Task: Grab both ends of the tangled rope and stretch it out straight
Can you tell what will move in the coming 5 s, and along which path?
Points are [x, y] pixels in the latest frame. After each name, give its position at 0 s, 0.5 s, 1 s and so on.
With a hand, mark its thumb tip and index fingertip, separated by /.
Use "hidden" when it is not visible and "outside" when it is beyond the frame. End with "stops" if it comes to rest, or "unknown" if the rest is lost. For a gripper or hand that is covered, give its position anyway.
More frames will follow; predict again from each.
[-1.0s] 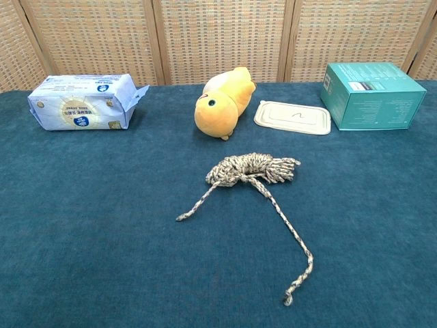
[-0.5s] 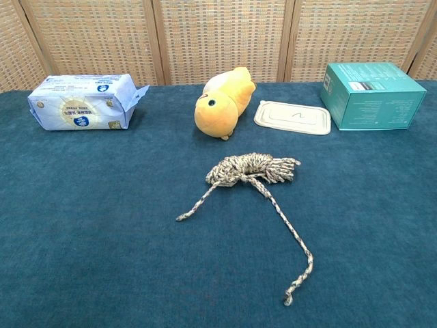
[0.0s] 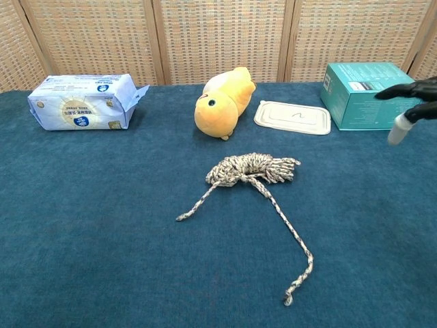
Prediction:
left robot hand: outside outside outside outside outside outside outside [10, 182]/[52, 106] [69, 184]/[100, 136] [137, 201]/[160, 167] [169, 219]/[186, 191]
right robot hand: [436, 174]/[392, 142] [340, 250]/[300, 224] [302, 278]/[280, 264] [311, 285]/[293, 274] [310, 284]/[298, 276] [307, 276]/[303, 272] [317, 260]/[313, 256] [361, 226]/[356, 221] [376, 218]/[371, 213] [370, 219]/[365, 215] [366, 220]/[360, 216]

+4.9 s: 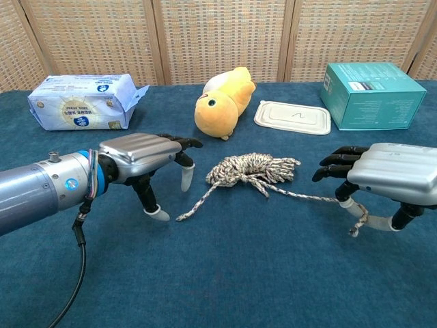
speckled rope bundle: [257, 174] [257, 174] [257, 174] [257, 174] [256, 174] [256, 173] [255, 173] [242, 182] [239, 182] [235, 181] [234, 181]
left robot hand: [167, 218]/[184, 189] [180, 223]/[193, 201] [185, 220]/[195, 205] [187, 219]/[192, 209] [186, 218]/[184, 210] [178, 210]/[173, 204] [176, 206]/[170, 201] [143, 182]/[137, 178] [119, 172]/[114, 168] [86, 163]/[81, 159] [56, 163]/[61, 147]
right robot hand: [366, 220]/[361, 216] [363, 221]/[358, 216] [362, 221]/[357, 216] [363, 221]/[358, 217] [364, 220]/[359, 216] [365, 218]/[360, 214] [365, 218]/[360, 214] [363, 219]/[358, 214] [386, 197]/[381, 192] [414, 177]/[409, 172] [436, 170]/[419, 160]

